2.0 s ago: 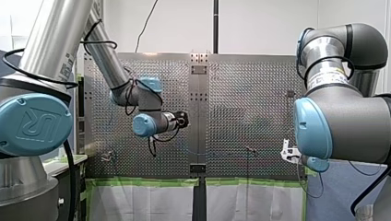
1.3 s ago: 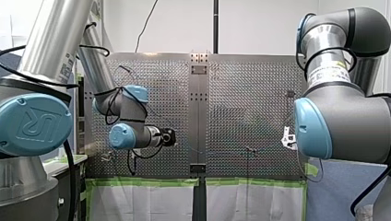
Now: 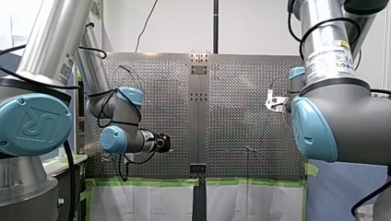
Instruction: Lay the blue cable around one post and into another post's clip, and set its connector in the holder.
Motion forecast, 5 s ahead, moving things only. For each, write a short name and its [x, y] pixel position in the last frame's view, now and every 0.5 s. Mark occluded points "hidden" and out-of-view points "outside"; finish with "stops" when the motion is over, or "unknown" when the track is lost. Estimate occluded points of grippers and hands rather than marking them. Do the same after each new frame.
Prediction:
robot's right gripper: [280, 106] [283, 89] [290, 82] [300, 91] [300, 94] [296, 93] [294, 94] stops

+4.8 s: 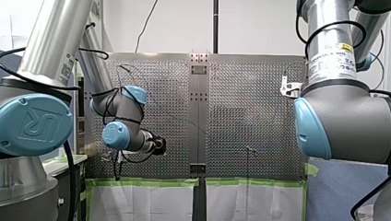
robot's right gripper: [292, 93] [292, 93] [291, 93] [291, 93] [291, 93] [293, 93] [293, 93] [295, 93] [297, 93] [303, 94] [309, 95]

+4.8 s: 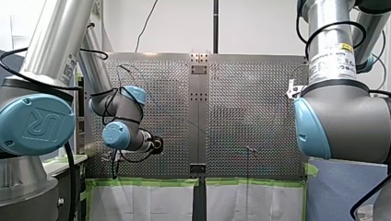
robot's left gripper: [162, 147] [162, 147] [162, 147] [163, 140] [163, 137] [167, 127] [165, 126] [158, 127] [153, 130] [156, 133] [158, 130]
robot's right gripper: [307, 97] [305, 87] [291, 78] [279, 99] [271, 117] [249, 119] [232, 119] [223, 123] [226, 129] [233, 129] [232, 125]

